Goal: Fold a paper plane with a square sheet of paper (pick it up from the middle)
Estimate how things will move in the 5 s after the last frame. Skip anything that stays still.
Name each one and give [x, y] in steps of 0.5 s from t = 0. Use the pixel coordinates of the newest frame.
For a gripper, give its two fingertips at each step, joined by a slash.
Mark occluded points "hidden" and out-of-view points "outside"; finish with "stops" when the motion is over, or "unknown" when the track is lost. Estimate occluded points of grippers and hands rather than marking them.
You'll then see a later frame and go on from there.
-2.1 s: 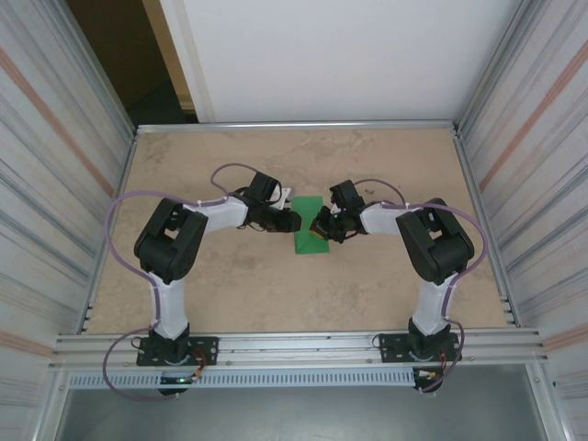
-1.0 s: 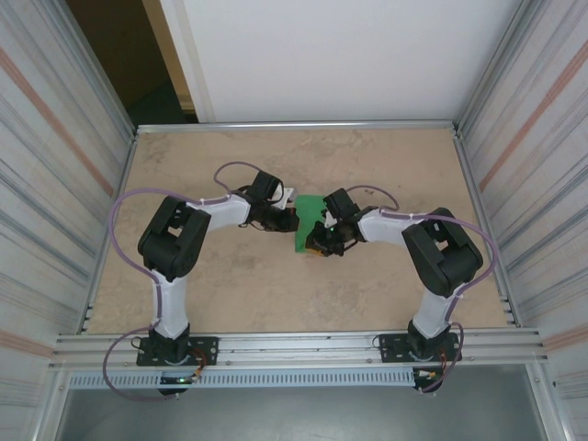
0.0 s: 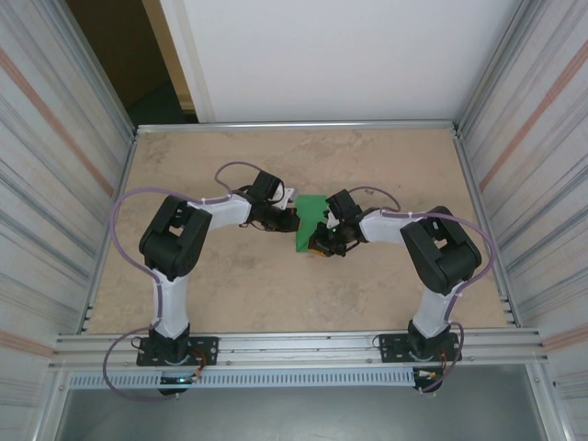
robot's left gripper: [299, 228]/[300, 228] [302, 225]/[302, 225] [302, 227]/[302, 227] [303, 227]/[304, 227] [303, 228]/[304, 228] [304, 227]/[304, 227] [304, 227]/[304, 227] [304, 227]/[304, 227] [304, 227]/[305, 227] [295, 221]/[300, 221] [308, 242]/[308, 242]
robot's right gripper: [309, 249]/[312, 250] [311, 248]/[314, 249] [311, 248]/[314, 249] [307, 238]/[309, 240] [301, 238]/[302, 239] [301, 241]/[301, 241] [300, 242]/[301, 242] [310, 227]/[310, 228] [314, 234]/[314, 234] stops

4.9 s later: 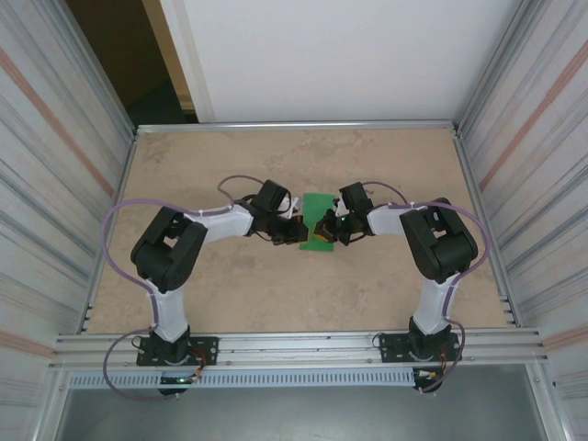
robot's left gripper: [308, 239]/[309, 239] [306, 246]/[306, 246] [295, 245]/[296, 245] [304, 242]/[305, 242] [303, 243]/[303, 243] [304, 239]/[307, 238] [305, 229]/[309, 228] stops
robot's right gripper: [314, 234]/[315, 234] [315, 234]/[315, 234] [315, 234]/[315, 234] [315, 234]/[315, 234] [332, 224]/[333, 225] [333, 219]/[341, 225] [322, 226]/[330, 234] [321, 226]/[327, 232] [320, 224]/[324, 228] stops

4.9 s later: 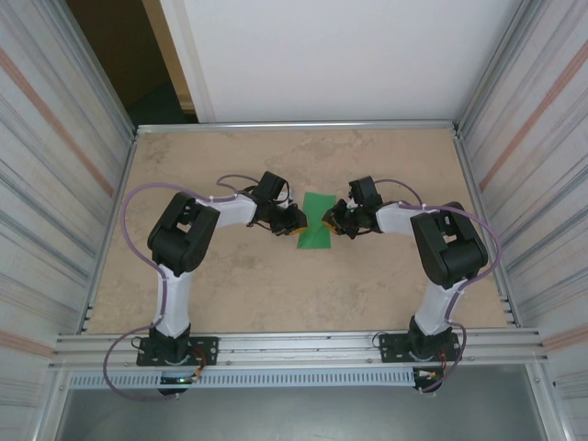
green folded paper: [316, 220] [317, 221] [317, 221] [317, 221] [317, 221] [315, 218] [310, 201] [303, 188] [307, 184] [284, 189] [258, 203]
robot's left gripper: [304, 229]/[307, 228] [304, 229]/[307, 228] [304, 229]/[307, 228] [304, 229]/[307, 228] [304, 229]/[307, 228] [297, 228]/[302, 226] [282, 208]/[293, 194] [297, 197]/[302, 187] [299, 191]/[300, 189] [283, 194]/[284, 194] [256, 199]/[257, 199]
robot's right gripper: [323, 221]/[326, 224] [325, 223]/[328, 226] [325, 223]/[328, 227] [325, 225]/[327, 227] [325, 224]/[326, 225] [322, 223]/[322, 223] [314, 185]/[314, 185] [311, 179]/[311, 179] [317, 179]/[318, 181] [342, 184]/[355, 195] [358, 193]/[374, 203]

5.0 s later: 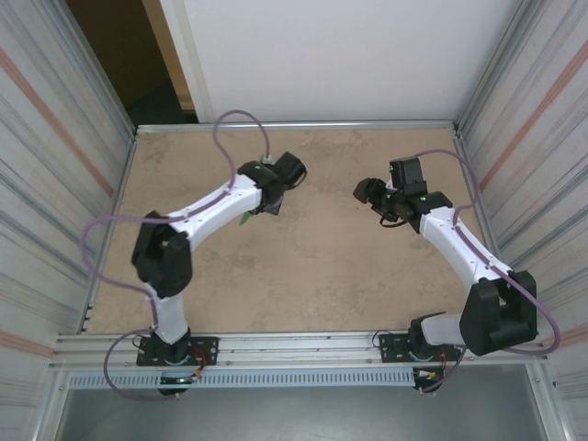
green folded paper: [258, 203] [270, 215] [278, 222] [278, 222] [290, 226] [299, 227] stops
robot's left gripper: [256, 199]/[257, 199] [277, 229]/[281, 231] [262, 213]/[279, 208] [229, 228]/[246, 215] [238, 227]/[255, 214] [269, 243]/[285, 233] [280, 250]/[288, 245] [282, 249]/[289, 245] [284, 249]/[292, 245] [289, 244]/[297, 240] [290, 236]/[292, 234]
robot's right gripper: [359, 193]/[375, 203] [370, 197]/[386, 208] [329, 209]/[344, 216] [268, 225]/[280, 228] [289, 235]/[299, 235] [303, 233]/[311, 236] stops

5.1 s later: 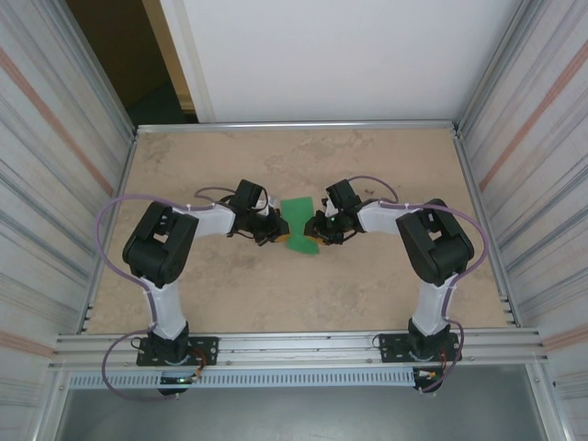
robot's left gripper: [291, 235]/[291, 235] [290, 232]/[291, 232] [291, 231]/[291, 230] [290, 232]/[290, 232] [290, 233]/[290, 232] [286, 231]/[289, 229] [278, 215]/[283, 210] [285, 226]/[287, 225] stops
robot's right gripper: [306, 234]/[312, 237] [298, 226]/[314, 222] [290, 249]/[303, 233] [296, 245]/[304, 233] [295, 244]/[300, 236] [294, 243]/[294, 242] [294, 250]/[294, 250] [295, 251]/[295, 251] [299, 250]/[299, 250] [303, 244]/[303, 244] [304, 242]/[304, 242]

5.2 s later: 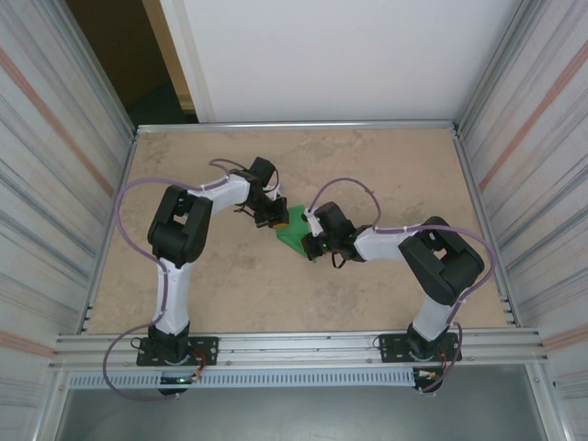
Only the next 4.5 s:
robot's left gripper: [287, 226]/[288, 226] [287, 226]/[288, 226] [289, 221]/[292, 220] [287, 231]/[290, 229] [293, 242]/[296, 240] [294, 241]/[296, 239] [289, 215]/[292, 213] [288, 221]/[290, 220] stops

